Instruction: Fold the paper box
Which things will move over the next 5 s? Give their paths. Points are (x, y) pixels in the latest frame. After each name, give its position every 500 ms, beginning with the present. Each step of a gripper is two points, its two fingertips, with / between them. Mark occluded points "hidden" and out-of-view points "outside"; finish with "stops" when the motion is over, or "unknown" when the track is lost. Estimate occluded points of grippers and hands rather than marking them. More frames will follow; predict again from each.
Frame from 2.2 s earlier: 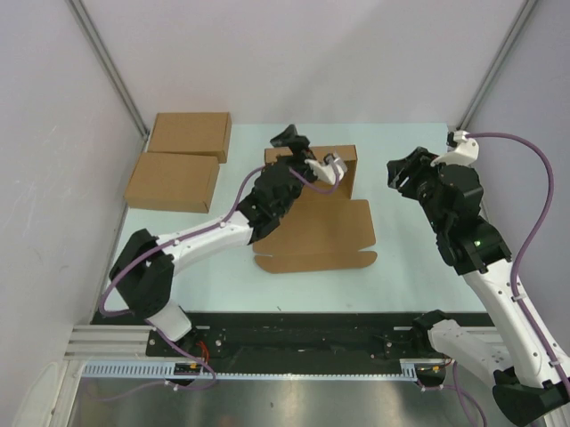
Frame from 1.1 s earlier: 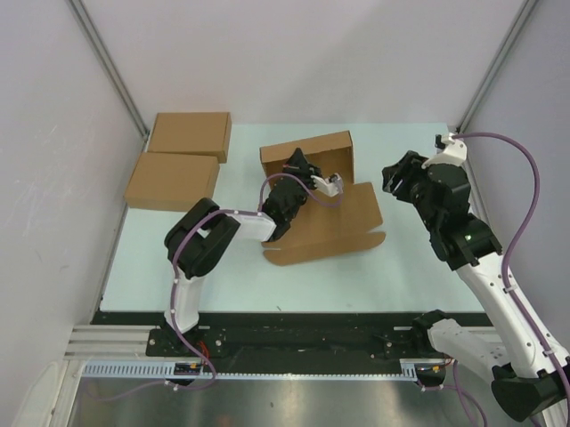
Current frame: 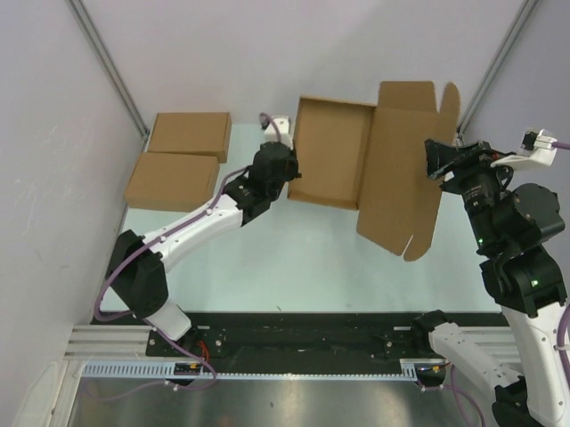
brown cardboard box with flapped lid: (378, 165) (311, 168) (306, 191) (307, 204) (308, 201) (313, 193) (313, 190) (313, 185) stops
robot's left gripper: (292, 154)/(292, 154) (282, 214)/(282, 214) (292, 235)/(294, 231) (290, 241)/(302, 226) (305, 198)/(320, 185) (302, 181)/(316, 170) (291, 176)/(305, 165) (240, 192)/(252, 182) (242, 195)/(250, 190) (259, 205)/(266, 200) (230, 169)/(253, 158)
robot's right gripper: (427, 138)/(447, 144) (431, 136)/(453, 142) (406, 171)/(426, 178) (390, 190)/(419, 197) (371, 208)/(402, 207) (366, 199)/(398, 201) (363, 181)/(387, 181) (362, 176)/(379, 175) (366, 175)/(371, 175) (368, 173)/(368, 173) (366, 172)/(366, 172)

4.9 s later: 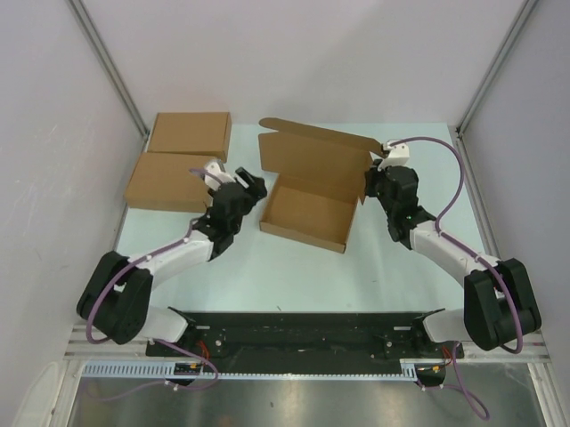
brown cardboard box with flapped lid: (314, 184) (313, 180) (312, 178) (310, 175) (309, 173) (307, 171) (308, 171) (313, 186) (318, 197) (318, 202) (321, 205)
robot's left gripper: (242, 190)/(260, 178) (236, 154)/(257, 156) (253, 145)/(266, 152) (263, 128)/(275, 140) (267, 125)/(279, 137) (273, 123)/(277, 127) (276, 139)/(276, 139) (271, 167)/(271, 167) (270, 190)/(270, 190) (273, 192)/(273, 192) (279, 196)/(279, 196)
robot's right gripper: (366, 172)/(366, 172) (365, 172)/(365, 172) (361, 173)/(361, 173) (358, 174)/(358, 174) (357, 174)/(357, 174) (354, 175)/(354, 175) (353, 175)/(353, 175) (362, 172)/(362, 172) (362, 173)/(362, 173) (360, 175)/(360, 175) (362, 181)/(362, 181)

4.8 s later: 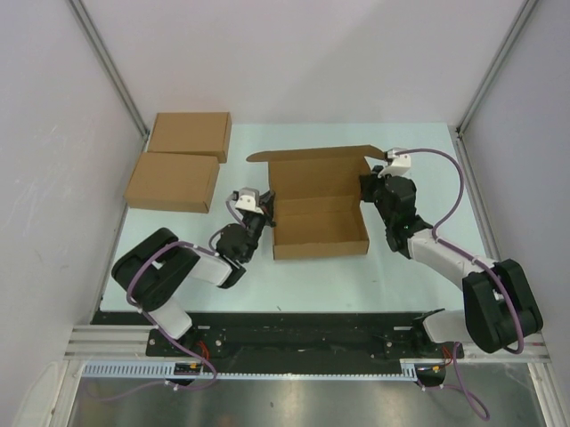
brown cardboard box with flapped lid: (319, 201) (323, 210) (332, 217) (335, 220) (337, 221) (335, 221) (332, 226) (331, 227) (331, 227) (333, 224) (333, 222)
robot's left gripper: (274, 192)/(274, 192) (280, 198)/(280, 198) (286, 213)/(286, 213) (287, 222)/(287, 222) (279, 231)/(279, 231) (251, 232)/(251, 232) (245, 216)/(255, 214) (284, 221)/(296, 221) (285, 231)/(299, 231) (290, 227)/(301, 226) (291, 222)/(299, 221)
robot's right gripper: (360, 177)/(360, 177) (362, 183)/(362, 183) (349, 212)/(368, 213) (357, 208)/(381, 208) (370, 184)/(383, 182) (347, 181)/(348, 181) (348, 230)/(348, 230) (344, 234)/(345, 234) (370, 211)/(392, 217) (365, 219)/(380, 225) (367, 218)/(379, 222)

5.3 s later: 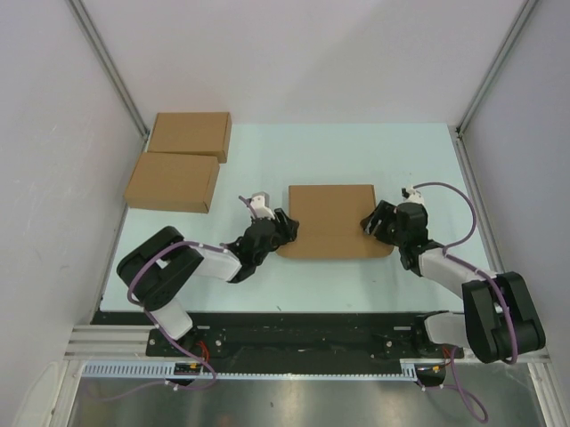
brown cardboard box with flapped lid: (332, 222) (329, 221) (325, 215) (322, 213) (322, 213) (322, 213) (322, 213) (312, 208) (279, 196) (298, 199) (301, 188)
robot's left gripper: (284, 224)/(297, 222) (286, 226)/(295, 224) (279, 215)/(288, 212) (249, 197)/(264, 192) (212, 207)/(226, 197) (204, 228)/(216, 215) (206, 232)/(219, 220) (206, 231)/(219, 219) (201, 224)/(214, 212) (184, 209)/(197, 195) (200, 187)/(212, 174)
robot's right gripper: (362, 221)/(378, 228) (366, 226)/(375, 230) (363, 214)/(383, 221) (320, 231)/(343, 216) (312, 269)/(320, 250) (323, 264)/(324, 253) (332, 243)/(333, 239) (328, 234)/(328, 234) (314, 199)/(314, 199) (330, 206)/(330, 206) (335, 198)/(335, 198)

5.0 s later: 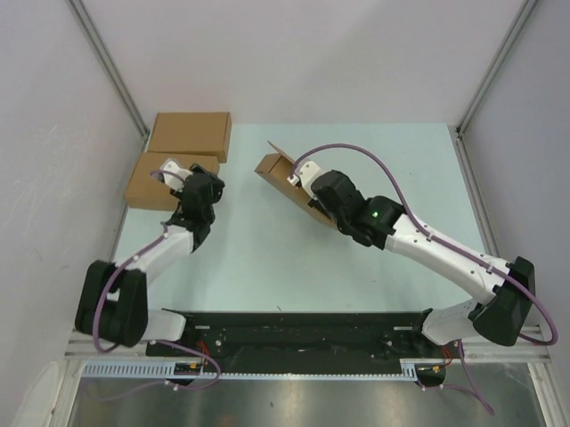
brown cardboard box with flapped lid: (301, 188) (294, 184) (291, 180) (292, 184) (300, 194) stops
robot's left gripper: (200, 187)/(212, 174) (221, 151)/(230, 141) (233, 159)/(242, 151) (240, 170)/(247, 163) (241, 195)/(250, 188) (230, 187)/(240, 178) (225, 187)/(236, 178) (217, 183)/(228, 173) (200, 176)/(212, 165) (194, 175)/(205, 164) (190, 174)/(201, 162)
robot's right gripper: (335, 198)/(335, 198) (326, 185)/(326, 185) (319, 171)/(319, 171) (313, 173)/(313, 172) (312, 175)/(312, 174) (310, 181)/(312, 177) (308, 182)/(312, 175) (312, 177)/(324, 164) (374, 169)/(393, 162) (359, 183)/(375, 175) (353, 180)/(365, 173)

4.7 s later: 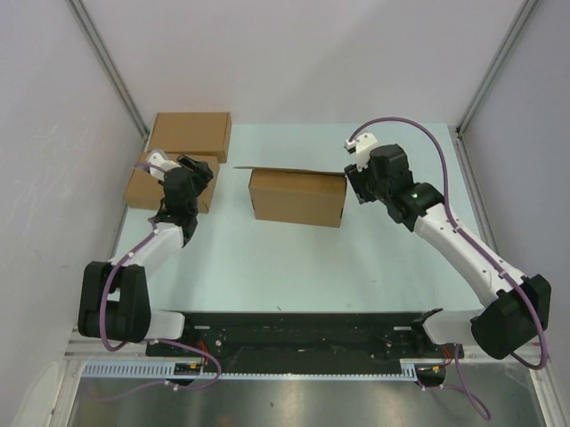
brown cardboard box with flapped lid: (297, 197) (299, 195) (301, 193) (304, 190) (305, 189) (305, 189) (306, 189) (306, 189) (306, 187) (308, 184) (308, 182)
robot's left gripper: (192, 174)/(203, 163) (186, 171)/(197, 159) (188, 156)/(203, 148) (223, 146)/(241, 154) (244, 163)/(259, 176) (243, 163)/(256, 175) (246, 161)/(254, 167) (248, 161)/(254, 166) (254, 165)/(254, 165) (259, 165)/(261, 167) (261, 163)/(261, 163)
robot's right gripper: (357, 186)/(370, 178) (355, 177)/(362, 172) (359, 172)/(362, 171) (360, 170)/(361, 170) (361, 170)/(361, 170) (360, 170)/(361, 170) (360, 170)/(360, 170) (361, 170)/(361, 169) (360, 170)/(360, 170) (361, 171)/(361, 170) (363, 174)/(363, 174)

